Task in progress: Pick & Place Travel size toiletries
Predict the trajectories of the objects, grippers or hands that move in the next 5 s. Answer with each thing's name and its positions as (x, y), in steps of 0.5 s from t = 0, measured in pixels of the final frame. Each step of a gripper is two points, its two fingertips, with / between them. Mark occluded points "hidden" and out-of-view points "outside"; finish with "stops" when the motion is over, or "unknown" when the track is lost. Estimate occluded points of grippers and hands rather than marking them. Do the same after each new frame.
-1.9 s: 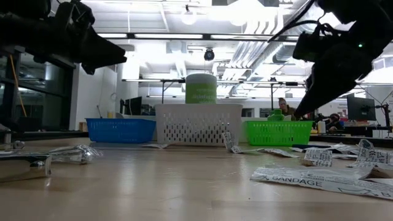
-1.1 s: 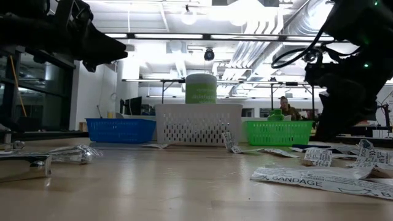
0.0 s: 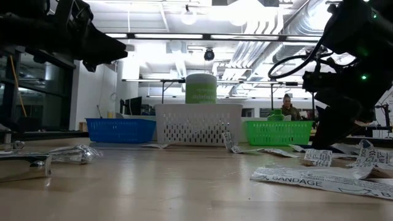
dark blue razor: (324, 149) (325, 149) (325, 135) (279, 84) (231, 50) (195, 29) (185, 23) (181, 19) (178, 27) (172, 50) (166, 73)
robot's left gripper: (127, 53)/(126, 46) (127, 53)/(126, 47) (127, 53)/(126, 46) (127, 53)/(126, 46) (131, 66)/(131, 59) (160, 56)/(159, 41) (182, 41)/(182, 25) (189, 31)/(189, 14) (189, 27)/(189, 24) (187, 39)/(187, 38) (173, 78)/(174, 78)
robot's right gripper: (317, 151)/(322, 149) (321, 153)/(323, 153) (314, 135)/(314, 135) (267, 81)/(267, 81) (221, 40)/(221, 40) (187, 15)/(187, 16) (180, 13)/(180, 14) (174, 1)/(174, 2) (174, 2)/(174, 3) (173, 11)/(177, 19) (191, 23)/(201, 29)

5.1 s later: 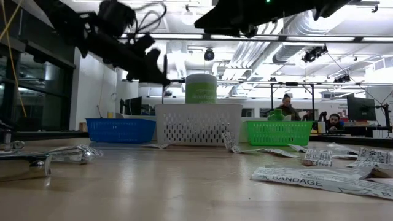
robot's left gripper: (167, 85)/(168, 84) (145, 106)/(146, 106) (141, 115)/(143, 116) (143, 103)/(148, 105) (140, 86)/(143, 85) (98, 102)/(101, 98) (53, 115)/(54, 112) outside outside outside outside
robot's right gripper: (195, 26)/(204, 31) (211, 50)/(220, 47) (227, 77)/(236, 74) (239, 84)/(247, 81) (265, 74)/(271, 75) (280, 78)/(284, 76) (295, 85)/(298, 84) stops

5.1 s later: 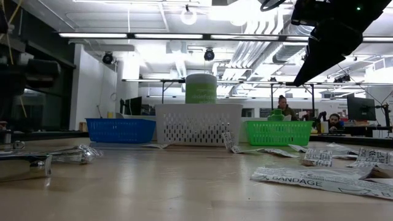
small white packet: (344, 149) (344, 149) (344, 149) (344, 149) (344, 149) (344, 149) (344, 149) (344, 149) (344, 149) (344, 149) (333, 140)
robot's left gripper: outside outside outside outside (42, 124)/(41, 124) (120, 101)/(120, 101) (129, 117)/(130, 117) (125, 110)/(133, 112) (116, 92)/(124, 94) (116, 80)/(124, 81) (116, 80)/(124, 80)
robot's right gripper: (296, 85)/(296, 82) (295, 85)/(297, 83) (295, 84)/(297, 83) (295, 84)/(297, 83) (295, 84)/(296, 82) (289, 80)/(290, 78) (288, 80)/(289, 77) (292, 82)/(292, 80) (334, 113)/(324, 111) (347, 134)/(327, 130) (347, 154)/(328, 150)

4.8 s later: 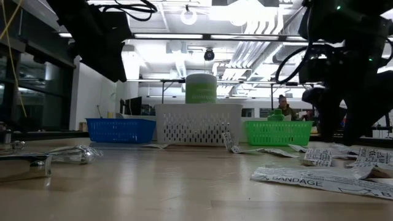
small white packet: (344, 149) (318, 127) (291, 105) (265, 83) (223, 58) (210, 56) (206, 54) (205, 54) (188, 67) (160, 88) (132, 109)
robot's left gripper: (116, 80)/(124, 80) (116, 80)/(124, 80) (115, 81)/(124, 81) (142, 79)/(150, 80) (186, 62)/(193, 62) (193, 59)/(205, 58) (195, 59)/(203, 57) (199, 59)/(199, 59) (194, 65)/(194, 65) (154, 82)/(155, 82) (122, 107)/(122, 107)
robot's right gripper: (346, 146)/(327, 142) (344, 156)/(330, 153) (337, 148)/(337, 148) (267, 80)/(267, 80) (227, 56)/(227, 56) (216, 55)/(216, 55) (212, 51)/(212, 51) (212, 51)/(212, 51) (211, 51)/(214, 52) (220, 47)/(228, 50) (222, 51)/(230, 53)

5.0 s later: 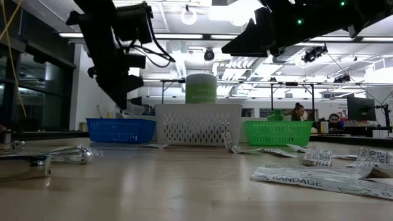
square white sachet: (300, 149) (300, 149) (300, 149) (300, 149) (295, 143) (283, 131) (271, 118) (243, 86) (227, 65) (216, 60) (211, 55)
robot's left gripper: (122, 107)/(122, 107) (117, 111)/(120, 113) (120, 97)/(125, 100) (123, 92)/(128, 95) (124, 93)/(128, 95) (124, 93)/(128, 95) (131, 92)/(136, 93) (174, 88)/(178, 88) (204, 70)/(210, 67) (209, 63)/(215, 57) (209, 63)/(214, 59)
robot's right gripper: (222, 51)/(230, 53) (226, 54)/(234, 55) (257, 71)/(259, 72) (312, 131)/(296, 128) (322, 156)/(302, 152) (313, 155)/(308, 154) (289, 133)/(289, 133) (242, 87)/(242, 87) (230, 68)/(230, 69) (217, 60)/(217, 60) (210, 54)/(211, 54)

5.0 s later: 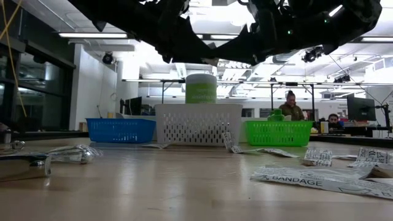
square white sachet: (211, 55) (211, 55) (186, 71) (143, 98) (130, 112) hidden hidden hidden hidden hidden hidden
robot's left gripper: (209, 63)/(214, 59) (211, 62)/(211, 62) (190, 80)/(190, 80) (137, 101)/(137, 101) (124, 113)/(125, 114) (121, 111)/(126, 115) (124, 106)/(129, 110) (126, 103)/(131, 107) stops
robot's right gripper: (210, 54)/(211, 54) (211, 55)/(211, 55) (213, 55)/(216, 59) (213, 59)/(218, 64) (214, 60)/(218, 65) (235, 62)/(237, 68) (281, 96)/(275, 100) (384, 109)/(349, 118) outside/(390, 138) outside/(380, 148) outside/(383, 154)

